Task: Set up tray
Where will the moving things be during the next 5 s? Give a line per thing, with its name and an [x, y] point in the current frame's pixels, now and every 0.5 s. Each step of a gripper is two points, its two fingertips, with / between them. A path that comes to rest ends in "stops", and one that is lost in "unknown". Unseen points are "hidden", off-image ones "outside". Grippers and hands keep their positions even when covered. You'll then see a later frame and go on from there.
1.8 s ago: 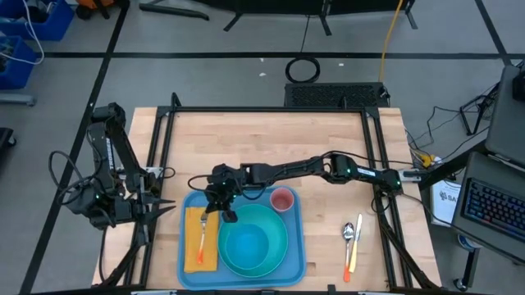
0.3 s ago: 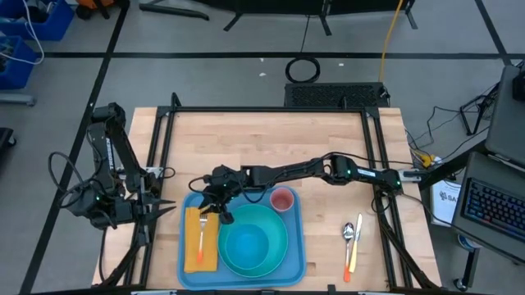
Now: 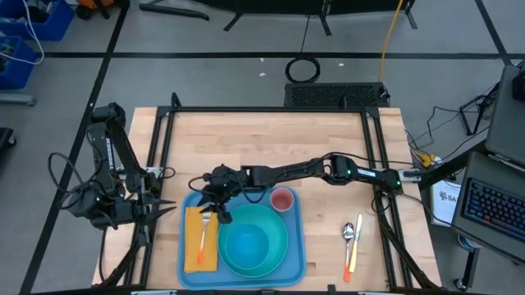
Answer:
robot's left gripper: [176, 203]/[176, 207] [177, 199]/[177, 203] [185, 203]/[185, 206] [207, 217]/[207, 217] [206, 219]/[206, 219] [198, 227]/[198, 228] [199, 231]/[200, 232] [202, 230]/[205, 232] stops
robot's right gripper: [200, 213]/[198, 207] [200, 231]/[197, 226] [215, 258]/[211, 253] [228, 273]/[223, 269] [232, 282]/[230, 280] [244, 274]/[243, 274] stops

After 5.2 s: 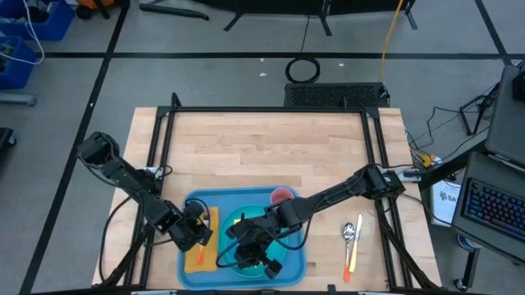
fork with orange handle: [203, 238] [201, 239] [199, 239] [198, 239] [197, 238] [197, 237] [196, 237] [194, 238] [192, 237] [194, 237] [197, 238]

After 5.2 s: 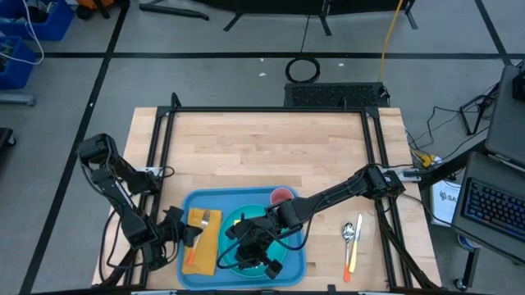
robot's left gripper: [200, 227]/[202, 229] [211, 222]/[214, 224] [212, 217]/[216, 219] [209, 218]/[213, 220] [206, 217]/[210, 219] [207, 220]/[211, 222] [208, 230]/[211, 232] [204, 233]/[208, 236] [201, 235]/[205, 237] stops

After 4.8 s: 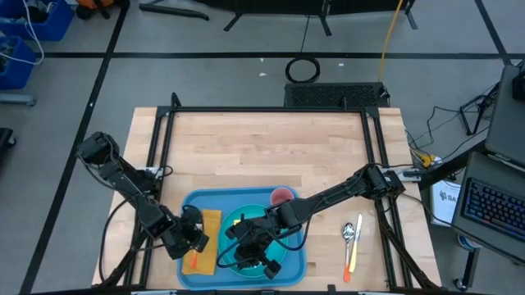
robot's left gripper: [201, 235]/[204, 238] [199, 234]/[203, 236] [206, 233]/[209, 236] [215, 236]/[215, 241] [214, 241]/[214, 247] [217, 237]/[217, 243] [222, 230]/[223, 236] [229, 230]/[229, 236] [229, 236]/[228, 242] stops
robot's right gripper: [239, 270]/[238, 270] [239, 270]/[238, 270] [238, 271]/[238, 270] [230, 259]/[230, 258] [246, 253]/[246, 253] [280, 216]/[280, 216] [305, 210]/[305, 210] [333, 217]/[334, 216] [340, 223]/[348, 216] [349, 224]/[358, 217] [348, 226]/[357, 219]

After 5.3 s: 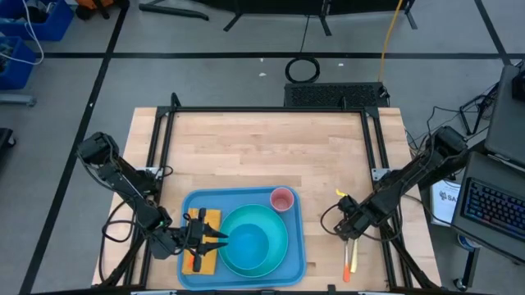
spoon with orange handle: [347, 252] [346, 252] [346, 254] [347, 255] [343, 251] [336, 248] [327, 250] [318, 254] [307, 257] [292, 262] [265, 257]
robot's right gripper: [344, 229]/[352, 223] [342, 231]/[351, 225] [345, 230]/[348, 227] [346, 229]/[346, 229] [341, 227]/[341, 227] [333, 221]/[333, 221] [323, 225]/[323, 225] [315, 226]/[315, 226] [307, 227]/[307, 227] [295, 231]/[295, 231] [269, 233]/[269, 233]

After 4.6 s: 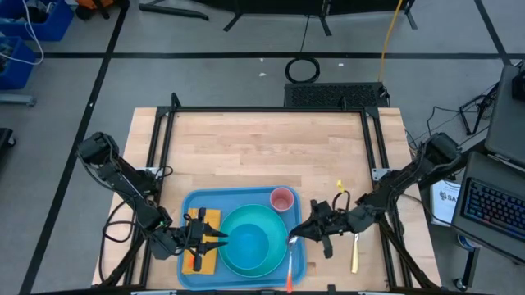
spoon with orange handle: [290, 263] [261, 256] [246, 249] [243, 241] [240, 237] [237, 235] [236, 235] [235, 234] [233, 235] [232, 237] [226, 241]
robot's left gripper: [228, 237]/[228, 243] [228, 237]/[228, 243] [224, 247]/[222, 254] [229, 243]/[228, 250] [231, 241]/[230, 248] [232, 240]/[231, 247] [233, 238]/[232, 245] [233, 240]/[232, 241] [231, 243]/[231, 243] [227, 244]/[227, 244] [223, 245]/[223, 245]
robot's right gripper: [292, 232]/[292, 232] [265, 233]/[265, 233] [247, 234]/[247, 234] [250, 230]/[250, 230] [247, 226]/[247, 226] [245, 226]/[245, 226] [244, 228]/[244, 228] [242, 225]/[242, 225] [242, 227]/[242, 226] [243, 233]/[244, 227] [243, 234]/[245, 225]

